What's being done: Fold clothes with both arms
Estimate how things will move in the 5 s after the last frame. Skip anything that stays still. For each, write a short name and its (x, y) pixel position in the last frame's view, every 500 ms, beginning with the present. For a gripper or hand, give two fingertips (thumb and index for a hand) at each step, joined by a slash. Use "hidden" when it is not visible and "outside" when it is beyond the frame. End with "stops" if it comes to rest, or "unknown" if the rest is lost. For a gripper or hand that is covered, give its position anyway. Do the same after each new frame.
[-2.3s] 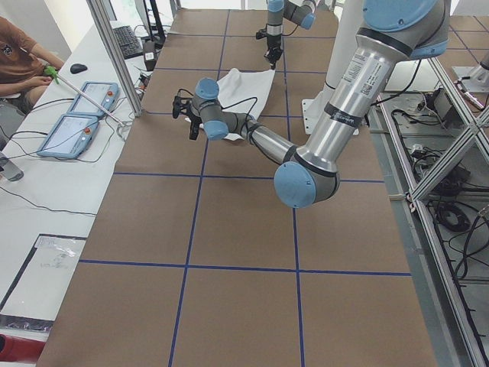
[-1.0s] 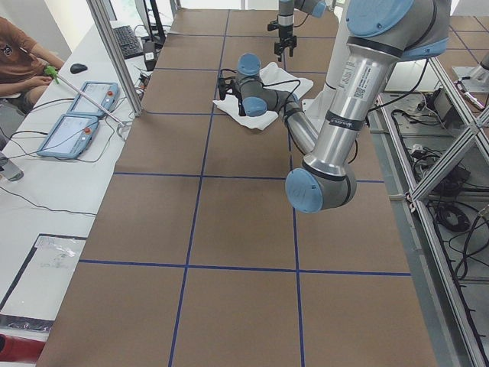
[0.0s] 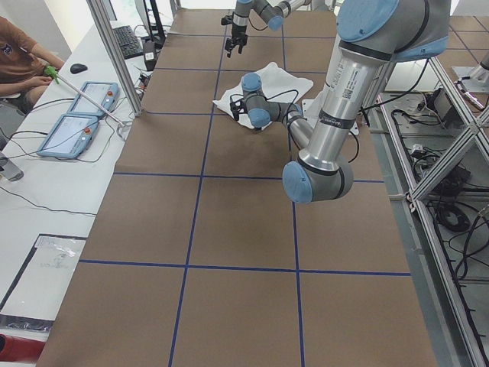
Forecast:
white cloth garment: (264, 94) (264, 94) (263, 94) (256, 100) (248, 106) (241, 111) (224, 118) (210, 124) stops
robot's left gripper: (257, 130)/(252, 118) (258, 129)/(255, 120) (259, 130)/(257, 123) (257, 124)/(257, 124) (234, 126)/(234, 126) (185, 125)/(185, 125) (159, 126)/(159, 125) (164, 126)/(166, 116) (177, 128)/(179, 118) (181, 133)/(183, 122) (184, 139)/(185, 127)
robot's right gripper: (229, 57)/(239, 54) (229, 58)/(239, 54) (229, 59)/(239, 55) (229, 59)/(239, 55) (229, 59)/(239, 55) (229, 61)/(239, 57) (230, 66)/(239, 62) (233, 75)/(242, 71) (238, 85)/(245, 80) (247, 92)/(246, 86) (257, 102)/(251, 97)

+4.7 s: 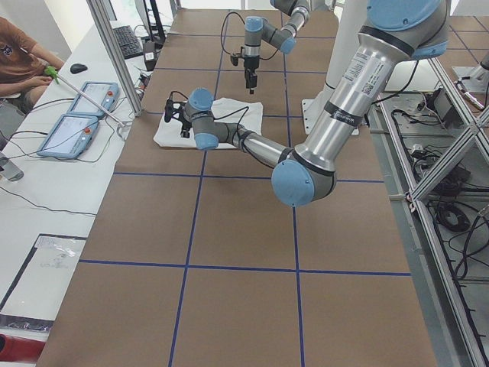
robot's right gripper: (253, 95)/(248, 89) (258, 106)/(252, 101) (259, 108)/(255, 104) (259, 104)/(259, 104) (261, 100)/(261, 99) (263, 100)/(261, 98) (257, 100)/(259, 93) (251, 102)/(259, 97) (252, 104)/(261, 100) (251, 106)/(259, 102) (250, 107)/(258, 104)

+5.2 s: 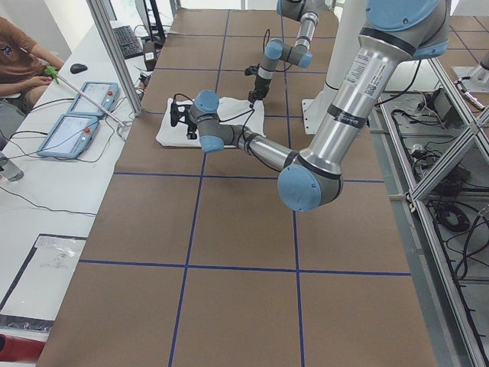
white cloth garment: (212, 122) (212, 122) (213, 121) (213, 121) (220, 118) (227, 115) (228, 115) (229, 115) (229, 115) (231, 114) (234, 112)
robot's left gripper: (188, 135)/(188, 122) (188, 135)/(188, 122) (188, 134)/(188, 121) (192, 129)/(191, 115) (229, 116)/(226, 103) (264, 126)/(259, 114) (281, 134)/(275, 123) (282, 137)/(276, 126) (280, 139)/(275, 130) (277, 135)/(277, 134) (280, 119)/(280, 119)
robot's right gripper: (251, 107)/(257, 105) (252, 106)/(255, 105) (253, 105)/(254, 105) (254, 101)/(255, 101) (263, 94)/(263, 94) (267, 90)/(267, 90) (268, 90)/(268, 90) (268, 90)/(269, 90) (268, 90)/(269, 90) (268, 90)/(269, 90) (274, 88)/(274, 88)

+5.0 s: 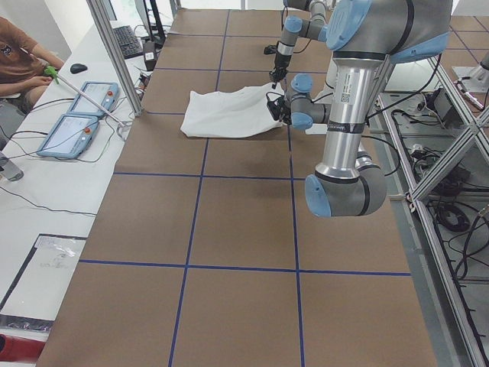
white cloth garment: (233, 112) (240, 108) (239, 108) (233, 109) (226, 111) (222, 112) stops
robot's left gripper: (280, 121)/(280, 121) (284, 98)/(284, 98) (260, 90)/(260, 90) (230, 99)/(230, 99) (215, 107)/(215, 107) (196, 123)/(195, 117) (190, 129)/(188, 117) (190, 134)/(191, 123) (187, 152)/(192, 140) (175, 180)/(184, 168) (176, 185)/(187, 172)
robot's right gripper: (273, 89)/(273, 88) (280, 78)/(280, 78) (266, 68)/(266, 68) (242, 71)/(242, 71) (226, 76)/(227, 76) (199, 83)/(204, 82) (184, 69)/(195, 65) (192, 54)/(199, 48) (202, 32)/(204, 25) (212, 20)/(212, 13) (221, 14)/(220, 7)

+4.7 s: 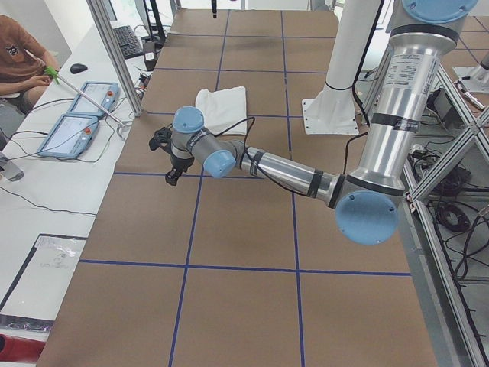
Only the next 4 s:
green-handled reacher stick: (86, 97) (86, 97) (86, 97) (86, 97) (86, 97) (85, 97) (65, 92) (46, 86) (32, 83)
human hand on the left: (48, 76)/(50, 80) (47, 82)/(49, 88) (47, 85)/(49, 90) (49, 80)/(52, 84) (50, 75)/(54, 81) (50, 71)/(56, 80) (43, 73)/(48, 81) (37, 76)/(40, 82) (32, 77)/(34, 83)
human hand on the right: (50, 70)/(54, 75) (49, 70)/(53, 75) (49, 70)/(53, 75) (51, 70)/(54, 75) outside outside outside outside (39, 74)/(37, 80)
robot's left gripper: (173, 184)/(183, 172) (179, 187)/(192, 171) (187, 200)/(201, 181) (186, 214)/(198, 193) (191, 235)/(203, 212) (196, 237)/(209, 214) (193, 226)/(206, 204) (195, 231)/(208, 209) (194, 229)/(208, 207)
robot's right gripper: (216, 18)/(216, 11) (222, 12)/(222, 6) (228, 10)/(228, 3) (236, 9)/(236, 2) (240, 9)/(239, 2) stops

